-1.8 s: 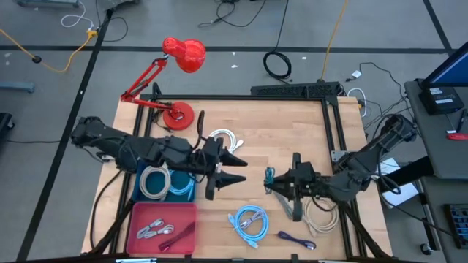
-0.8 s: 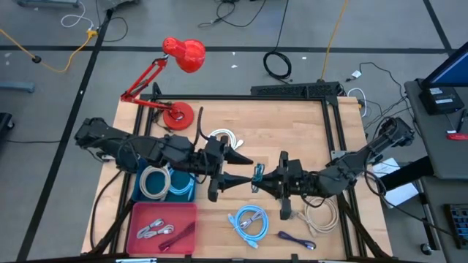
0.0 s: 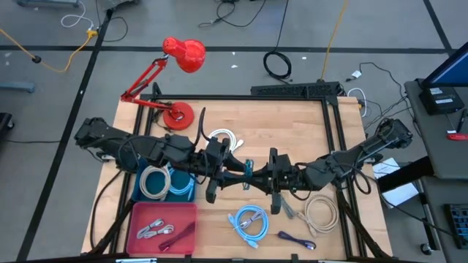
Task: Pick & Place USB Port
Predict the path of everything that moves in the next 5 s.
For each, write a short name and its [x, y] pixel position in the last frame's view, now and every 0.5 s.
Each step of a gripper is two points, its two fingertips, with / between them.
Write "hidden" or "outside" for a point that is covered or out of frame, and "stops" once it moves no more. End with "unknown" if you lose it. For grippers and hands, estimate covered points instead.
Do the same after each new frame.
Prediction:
small teal cable bundle: [248, 174] [248, 174] hidden hidden hidden hidden hidden [157, 215] stops
robot's left gripper: [252, 171]/[251, 179] [250, 170]/[249, 173] [207, 195]/[207, 196] [157, 225]/[157, 227] [153, 214]/[153, 216] [155, 212]/[154, 217] [173, 220]/[174, 229] [189, 179]/[190, 187] [201, 181]/[203, 189] [203, 180]/[205, 187] [208, 180]/[210, 188]
robot's right gripper: [242, 176]/[242, 176] [243, 185]/[242, 181] [276, 221]/[266, 208] [275, 210]/[268, 197] [264, 200]/[259, 188] [263, 201]/[257, 190] [261, 202]/[256, 192] [284, 185]/[275, 174] [267, 201]/[264, 189] [290, 204]/[293, 197] [287, 208]/[292, 202]

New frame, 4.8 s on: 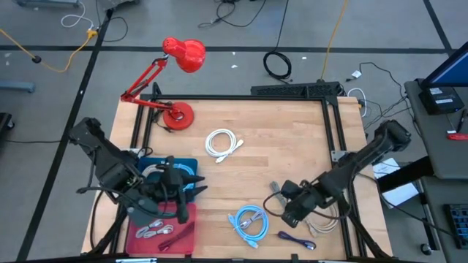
gray cable bundle: [282, 200] [281, 201] [280, 201] [279, 202] [270, 193] [260, 184] [251, 180] [246, 182] [228, 185] [202, 190] hidden
robot's left gripper: [206, 179]/[208, 186] [208, 181]/[210, 189] [208, 183]/[210, 190] [207, 183]/[210, 190] [207, 182]/[209, 190] [212, 180]/[216, 185] [239, 176]/[238, 181] [247, 171]/[247, 177] [244, 177]/[244, 178] [177, 200]/[177, 201] [158, 232]/[158, 232]
robot's right gripper: [286, 212]/[289, 205] [283, 205]/[287, 200] [281, 203]/[286, 198] [278, 206]/[281, 202] [269, 208]/[269, 208] [254, 185]/[254, 185] [253, 183]/[253, 183] [245, 187]/[245, 186] [246, 190]/[245, 189] [256, 201]/[252, 195] [252, 193]/[249, 188]

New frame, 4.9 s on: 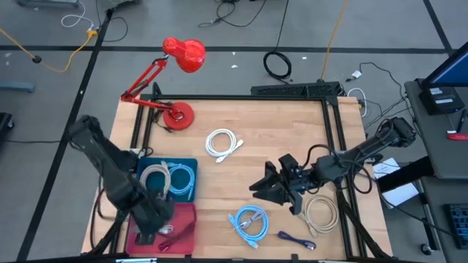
coiled white cable: [223, 145] [223, 145] [223, 145] [223, 145] [223, 145] [223, 145] [223, 145] [223, 145] [222, 145] [230, 141] [243, 133]
robot's left gripper: [160, 225]/[160, 225] [163, 241]/[163, 242] [160, 230]/[159, 239] [181, 201]/[182, 209] [193, 179]/[195, 186] [201, 172]/[204, 178] [193, 143]/[198, 148] [226, 150]/[229, 155] [229, 149]/[232, 154] [226, 156]/[227, 157] [247, 132]/[247, 134]
robot's right gripper: [253, 194]/[249, 189] [249, 190]/[246, 185] [247, 194]/[246, 189] [262, 203]/[264, 198] [254, 198]/[256, 193] [243, 156]/[245, 151] [246, 160]/[248, 156] [266, 164]/[266, 159] [278, 160]/[277, 154] stops

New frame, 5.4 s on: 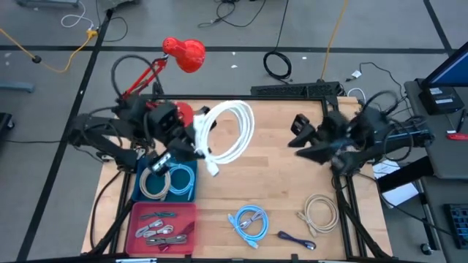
coiled white cable: [224, 135] [250, 157] [255, 149] [273, 148] [271, 150] [266, 150] [263, 132] [264, 131] [241, 152] [214, 169] [180, 174]
robot's left gripper: [208, 153]/[206, 156] [230, 171]/[227, 173] [237, 163]/[234, 165] [258, 159]/[256, 160] [257, 158]/[255, 160] [244, 147]/[242, 151] [221, 121]/[224, 127] [247, 125]/[251, 134] [250, 129]/[250, 131] [194, 169]/[196, 170] [167, 168]/[169, 168]
robot's right gripper: [294, 152]/[287, 145] [285, 141]/[272, 136] [289, 147]/[268, 140] [290, 147]/[269, 140] [282, 145]/[276, 143] [275, 145]/[274, 145] [270, 132]/[270, 132] [270, 130]/[270, 129] [277, 140]/[274, 136] [315, 154]/[302, 147] [301, 159]/[292, 153]

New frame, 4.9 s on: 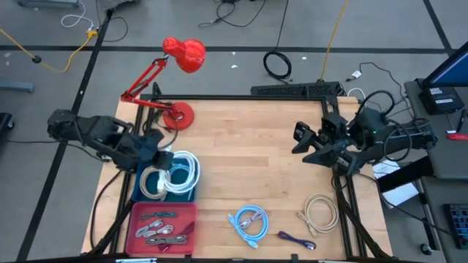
coiled white cable: [179, 172] [183, 179] [178, 180] stops
coiled beige cable: [319, 214] [319, 214] [319, 214] [319, 214] [319, 214] [319, 214] [319, 214] [319, 214] [319, 214] [316, 212] [305, 205]
robot's left gripper: [169, 165]/[172, 165] [174, 175]/[176, 175] [166, 180]/[168, 180] [160, 180]/[166, 180] [165, 167]/[172, 167] [171, 143]/[174, 143] [180, 155]/[183, 158] [192, 175]/[196, 179] [196, 178]/[199, 183] [197, 179]/[200, 183] [201, 175]/[204, 180]
robot's right gripper: [302, 158]/[293, 152] [302, 161]/[293, 155] [302, 161]/[293, 155] [300, 159]/[292, 153] [297, 160]/[289, 155] [288, 183]/[285, 177] [305, 204]/[307, 199] [304, 226]/[307, 222] [310, 227]/[314, 223] [308, 219]/[312, 215] [289, 211]/[290, 210]

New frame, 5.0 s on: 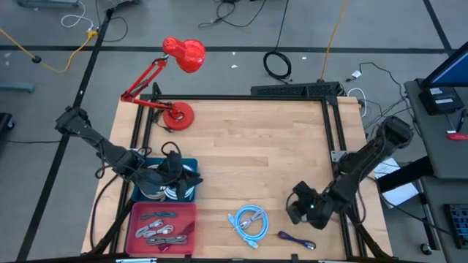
coiled beige cable: [305, 205] [279, 190] [294, 194] [290, 197] [286, 197] [279, 193] [267, 190] [267, 190] [245, 178] [213, 182] [181, 186]
robot's left gripper: [201, 175]/[204, 180] [201, 156]/[204, 161] [230, 146]/[225, 148] [261, 174]/[242, 181] [269, 177]/[252, 186] [259, 186]/[237, 193] [260, 189]/[239, 196] [252, 198]/[250, 199] [230, 183]/[230, 183] [197, 169]/[197, 169] [187, 186]/[187, 186]
robot's right gripper: [289, 211]/[290, 210] [290, 197]/[287, 196] [321, 211]/[317, 208] [313, 220]/[308, 217] [312, 216]/[308, 213] [307, 214]/[303, 211] [288, 207]/[284, 205] [290, 206]/[285, 202] [299, 217]/[279, 200] [288, 191]/[277, 174] [294, 202]/[282, 186]

